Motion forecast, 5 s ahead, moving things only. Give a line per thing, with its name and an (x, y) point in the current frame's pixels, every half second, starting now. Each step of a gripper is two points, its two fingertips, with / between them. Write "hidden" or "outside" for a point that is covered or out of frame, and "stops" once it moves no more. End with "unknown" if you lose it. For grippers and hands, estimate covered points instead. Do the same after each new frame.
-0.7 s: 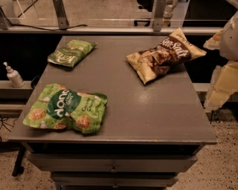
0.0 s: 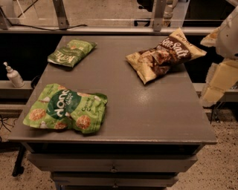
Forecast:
brown Sea Salt chip bag: (165, 56) (165, 56) (165, 56) (165, 56) (165, 56) (165, 56) (165, 57) (166, 57) (167, 55) (166, 50) (164, 42)
robot gripper: (204, 104)/(201, 43) (192, 90)/(192, 32) (180, 76)/(182, 21) (169, 67)/(174, 16) (163, 68)/(166, 23) (158, 69)/(160, 31) (157, 64)/(158, 47) (160, 59)/(160, 49) (160, 53)/(160, 47) (158, 47)/(159, 42) (156, 38)/(156, 33)

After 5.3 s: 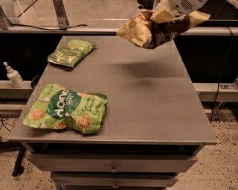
brown Sea Salt chip bag: (160, 25) (158, 25) (148, 25) (134, 26) (119, 27) (114, 31) (109, 35) (106, 39) (105, 42) stops
robot gripper: (152, 19)/(152, 14) (149, 19)/(150, 14) (140, 19)/(141, 14) (127, 20)/(128, 15) (114, 20)/(115, 16) (110, 25)/(110, 20) (106, 30)/(106, 25) (103, 35)/(103, 27) (103, 40)/(103, 25) (107, 46)/(108, 10) (118, 47)/(122, 4)

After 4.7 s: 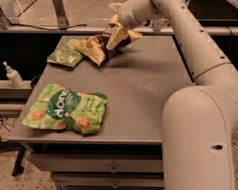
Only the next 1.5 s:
robot gripper: (108, 48)/(110, 6) (122, 47)/(128, 3) (136, 45)/(146, 1) (145, 45)/(158, 0)

